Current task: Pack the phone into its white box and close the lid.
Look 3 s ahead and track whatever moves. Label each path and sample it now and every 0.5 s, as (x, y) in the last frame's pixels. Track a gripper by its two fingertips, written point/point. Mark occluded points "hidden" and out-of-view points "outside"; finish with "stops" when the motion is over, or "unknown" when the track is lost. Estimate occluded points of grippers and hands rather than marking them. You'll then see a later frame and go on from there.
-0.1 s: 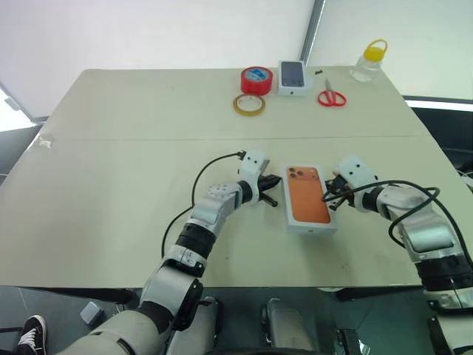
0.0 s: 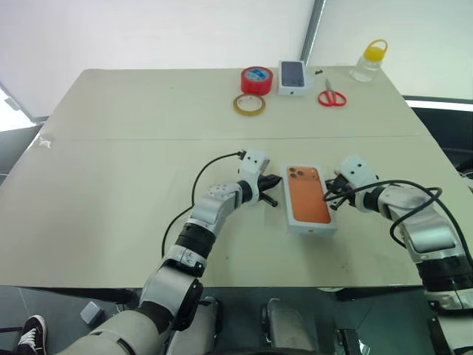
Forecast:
left gripper: (282, 178)/(281, 177) (283, 176)/(283, 175) (285, 173)/(285, 172) (287, 177)/(287, 175) (287, 179)/(287, 178) (284, 167)/(284, 166) (285, 172)/(277, 166)
right gripper: (319, 183)/(321, 181) (322, 180)/(323, 178) (324, 177)/(325, 175) (321, 187)/(322, 186) (309, 204)/(310, 202) (309, 172)/(310, 170) (305, 175)/(306, 172)

